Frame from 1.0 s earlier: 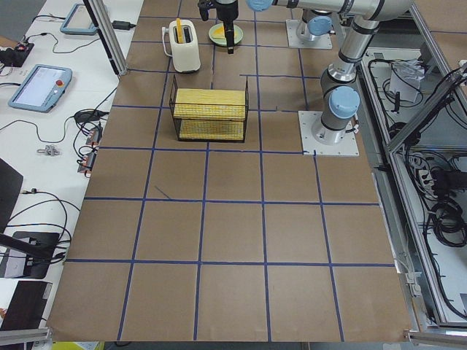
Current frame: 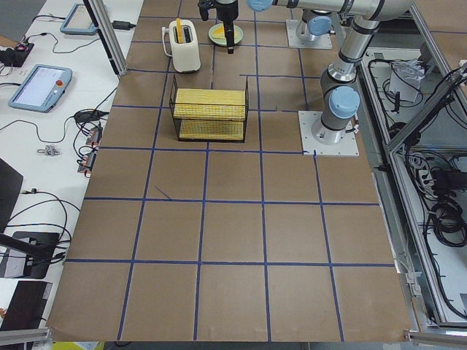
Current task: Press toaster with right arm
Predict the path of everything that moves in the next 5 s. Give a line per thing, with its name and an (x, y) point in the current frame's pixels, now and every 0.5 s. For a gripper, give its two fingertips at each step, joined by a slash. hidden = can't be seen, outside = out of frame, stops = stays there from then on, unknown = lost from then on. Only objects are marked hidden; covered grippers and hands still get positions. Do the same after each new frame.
left gripper: outside outside outside outside outside (179, 19)/(179, 17) (179, 21)/(179, 19) (179, 23)/(179, 21) (179, 28)/(179, 26) stops

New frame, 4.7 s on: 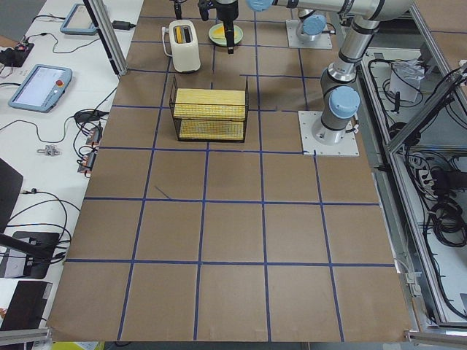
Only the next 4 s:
left gripper: (180, 30)/(180, 28) (180, 30)/(180, 29) (180, 26)/(180, 24) (180, 12)/(180, 10) outside outside outside outside outside

